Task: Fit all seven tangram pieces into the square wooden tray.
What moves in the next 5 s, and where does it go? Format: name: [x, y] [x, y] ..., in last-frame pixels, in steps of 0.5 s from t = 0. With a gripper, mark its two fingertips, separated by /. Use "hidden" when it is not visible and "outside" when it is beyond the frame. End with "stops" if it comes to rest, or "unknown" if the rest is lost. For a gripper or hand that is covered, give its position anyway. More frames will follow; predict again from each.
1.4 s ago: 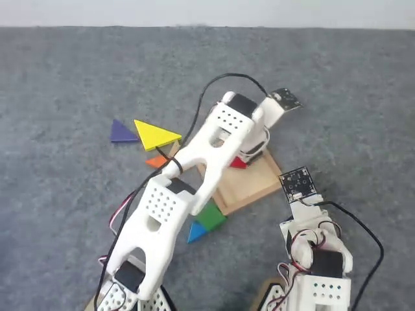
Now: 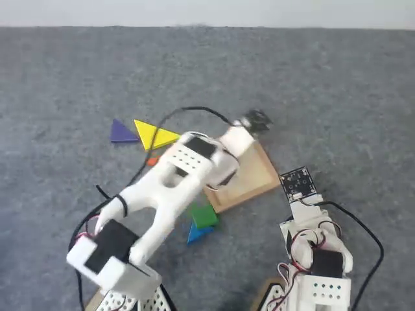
square wooden tray: [230, 167] [222, 167] [213, 168] [205, 168] [205, 169] [206, 171] [207, 173] [207, 173] [207, 173] [209, 176] [210, 177]
red triangle: hidden hidden hidden [200, 150] [200, 150] [201, 152] [202, 154] [202, 154] [202, 154] [203, 156] [204, 157]
yellow triangle: [154, 135] [154, 135] [154, 135] [154, 135] [155, 136] [156, 136] [157, 136] [159, 136] [160, 137] [175, 133] [187, 130]
orange parallelogram: [162, 163] [159, 166] [155, 169] [152, 172] stops
green square: [204, 216] [194, 219] [184, 221] [173, 223] stops
left gripper: [209, 170]/[220, 180] [186, 160]/[203, 166] [164, 150]/[186, 152] [141, 140]/[169, 137] [144, 139]/[174, 134] [143, 134]/[171, 131] [135, 119]/[161, 114] [143, 128]/[168, 124] [150, 138]/[176, 134] [166, 134]/[187, 132] [180, 131]/[198, 132]

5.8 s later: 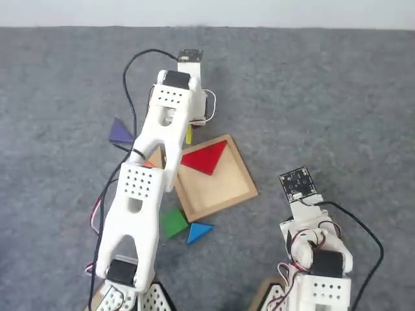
yellow triangle: [189, 124] [192, 116] [190, 134] [184, 153] [181, 167] [181, 174] [184, 178] [196, 181] [208, 183] [228, 168] [232, 168]
left gripper: [185, 127]/[194, 128] [188, 118]/[196, 120] [185, 136]/[194, 139] [180, 154]/[189, 155] [178, 168]/[187, 167] [178, 175]/[188, 174] [181, 179]/[191, 178] [193, 183]/[202, 183] [204, 187]/[213, 189] [224, 172]/[233, 172] [229, 172]/[239, 172]

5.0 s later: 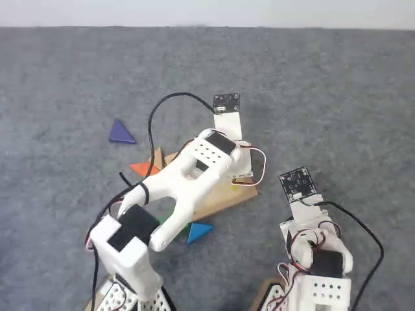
yellow triangle: [232, 168] [236, 171] [226, 171] [226, 172] [226, 172] [227, 171] [228, 171] [228, 171] [226, 173] [224, 175] [224, 177]
green square: [173, 223] [173, 223] [173, 223] [173, 223] [173, 223] [173, 223] [173, 223] [172, 224] [169, 225] [166, 227] [165, 228]
left gripper: [229, 172]/[239, 172] [232, 172]/[246, 170] [214, 166]/[228, 164] [202, 179]/[217, 179] [195, 173]/[209, 174] [190, 174]/[204, 178] [185, 177]/[198, 182] [179, 178]/[192, 184] [173, 176]/[186, 182] [167, 175]/[181, 181] [159, 172]/[173, 178]

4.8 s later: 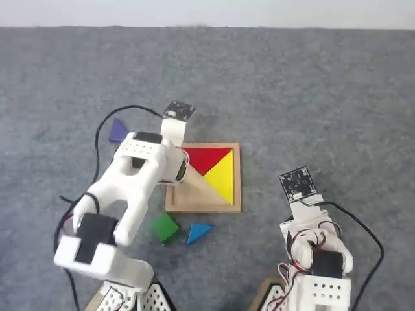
red triangle: [204, 157] [212, 155] stops
orange parallelogram: hidden hidden hidden hidden [148, 166] [148, 165] [157, 159] stops
small tan triangle: hidden hidden hidden hidden [161, 155] [161, 148] [157, 137] hidden hidden hidden hidden
left gripper: [163, 174]/[177, 179] [152, 169]/[166, 175] [145, 165]/[160, 174] [141, 164]/[158, 176] [137, 162]/[156, 178] [141, 162]/[158, 177] [132, 152]/[147, 165] [140, 154]/[154, 168] [147, 156]/[161, 171] [150, 156]/[162, 168] [151, 153]/[159, 162]

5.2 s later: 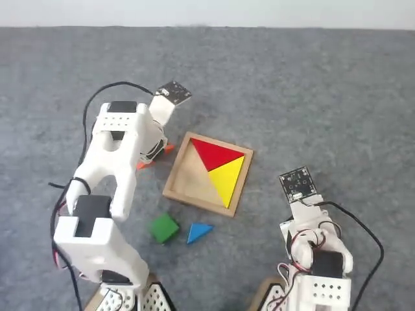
orange parallelogram: [155, 157] hidden hidden hidden hidden [202, 172] [201, 173] [191, 170] [192, 175] [191, 177] [184, 173]
left gripper: [151, 152]/[158, 159] [157, 154]/[165, 162] [164, 157]/[171, 165] [170, 160]/[178, 167] [192, 167]/[200, 174] [198, 170]/[206, 177] [197, 170]/[206, 177] [187, 169]/[196, 175] [187, 175]/[197, 183] [186, 178]/[198, 188] [179, 175]/[192, 186]

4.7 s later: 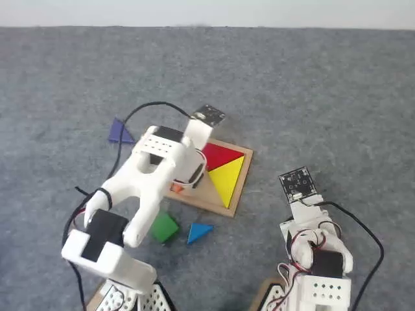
left gripper: [182, 176]/[195, 187] [178, 175]/[191, 185] [180, 172]/[192, 179] [182, 169]/[193, 173] [184, 166]/[195, 167] [187, 166]/[198, 167] [191, 168]/[201, 169] [191, 170]/[202, 172] [189, 172]/[199, 174] [180, 166]/[190, 168] [175, 165]/[185, 168]

